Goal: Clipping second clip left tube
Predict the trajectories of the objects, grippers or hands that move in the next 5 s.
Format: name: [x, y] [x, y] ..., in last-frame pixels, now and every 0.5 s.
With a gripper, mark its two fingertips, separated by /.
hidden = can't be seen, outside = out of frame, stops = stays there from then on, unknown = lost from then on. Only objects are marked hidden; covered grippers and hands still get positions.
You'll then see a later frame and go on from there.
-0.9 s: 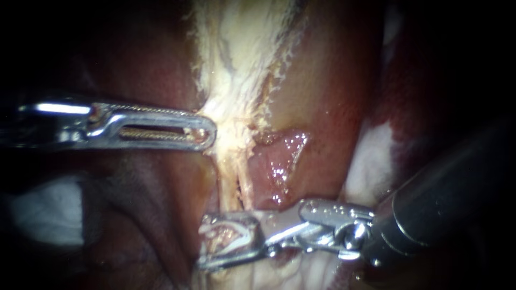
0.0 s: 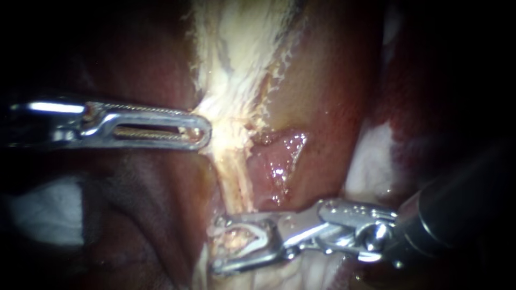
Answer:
white plastic clip: [245, 241] [262, 233] [267, 227] [255, 222] [246, 218] [238, 214] [232, 209] [235, 204] [239, 201] [244, 204] [234, 217]
white plastic clip: [232, 230] [225, 231] [219, 232] [217, 233] [213, 232] [209, 231] [206, 232] [207, 231] [208, 230] [210, 231] [208, 235]
pale gallbladder with ducts: [239, 93] [233, 94] [229, 96] [228, 98] [228, 100] [227, 101] [227, 103] [227, 103] [226, 102] stops
left gripper: [210, 134]/[206, 127] [200, 137]/[196, 130] [193, 141]/[189, 134] [192, 145]/[187, 138] [192, 149]/[187, 141] [193, 152]/[188, 144] [192, 154]/[187, 147] [193, 155]/[188, 148] [191, 153]/[186, 146] [188, 144]/[183, 138] [190, 144]/[185, 137]
right gripper: [217, 220]/[214, 269] [232, 211]/[228, 264] [237, 204]/[231, 258] [227, 200]/[220, 253] [220, 196]/[211, 249] [213, 192]/[202, 245] [210, 187]/[198, 239] [214, 181]/[201, 234] [218, 177]/[204, 230] [221, 181]/[208, 233] [208, 196]/[199, 248]

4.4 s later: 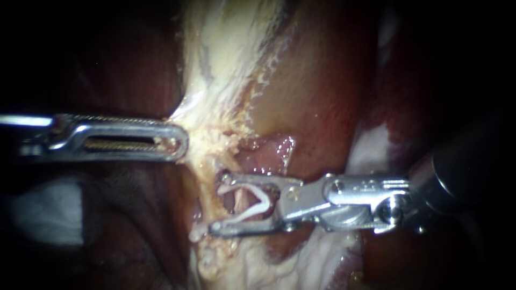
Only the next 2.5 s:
white plastic clip: [246, 201] [236, 214] [226, 227] [214, 238] [210, 236] [206, 234]
white plastic clip: [210, 230] [208, 234] [206, 239] [204, 242] [206, 244] [207, 246]
right gripper: [223, 178]/[210, 230] [211, 193]/[201, 245] [198, 207]/[192, 260] [183, 220]/[181, 272] [181, 227]/[180, 258] [179, 233]/[178, 246]

